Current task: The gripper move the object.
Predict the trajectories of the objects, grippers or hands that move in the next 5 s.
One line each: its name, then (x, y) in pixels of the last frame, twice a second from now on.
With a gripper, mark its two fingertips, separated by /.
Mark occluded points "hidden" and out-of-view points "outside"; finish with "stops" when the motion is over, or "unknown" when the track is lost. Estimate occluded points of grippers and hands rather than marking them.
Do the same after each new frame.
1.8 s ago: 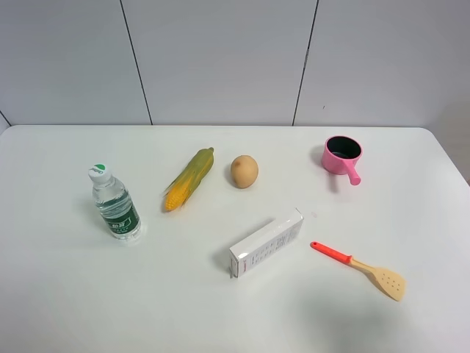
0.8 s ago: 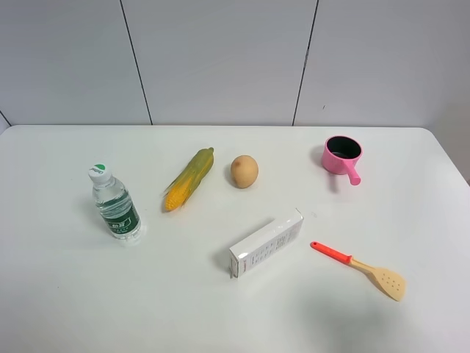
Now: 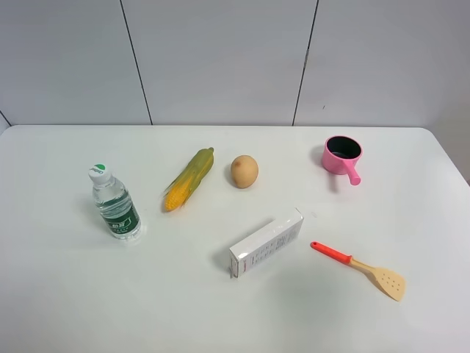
black robot gripper: outside (423, 118)/(452, 116) (385, 117)/(415, 116) (317, 117)/(349, 118) (276, 174)/(301, 173) (265, 211)/(281, 204) (271, 239)/(272, 221) (273, 254)/(265, 230) (271, 261)/(260, 234) (271, 258)/(257, 235) (268, 251)/(264, 234)

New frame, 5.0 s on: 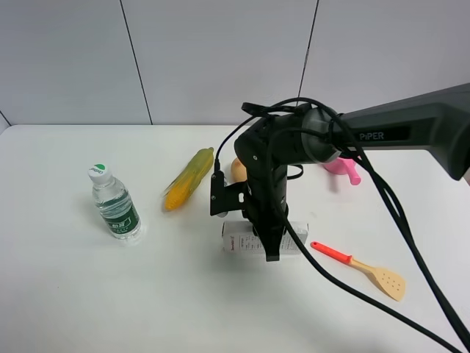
white cardboard box: (265, 238) (250, 188) (250, 149) (300, 117) (355, 109) (411, 129) (427, 146) (403, 163) (396, 161) (391, 157) (389, 155)
black robot gripper: (268, 251)/(265, 234) (252, 201)/(257, 187) (250, 161)/(261, 150) (296, 129)/(310, 120) (350, 120)/(366, 113) (405, 138)/(422, 133) (421, 151)/(438, 148) (398, 168)/(413, 164) (393, 166)/(407, 163) (388, 163)/(402, 160) (377, 162)/(405, 160)

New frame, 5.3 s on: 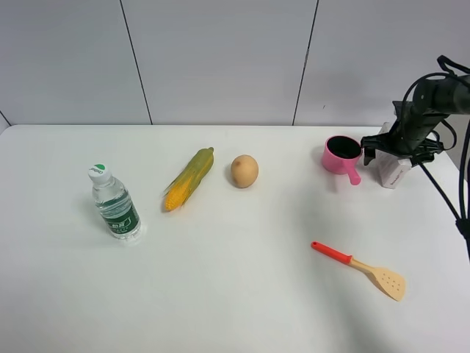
black robot gripper: (366, 165)/(415, 163) (366, 166)/(413, 169) (391, 131)/(446, 132) (427, 92)/(469, 92) (459, 67)/(469, 67) outside outside outside outside outside outside

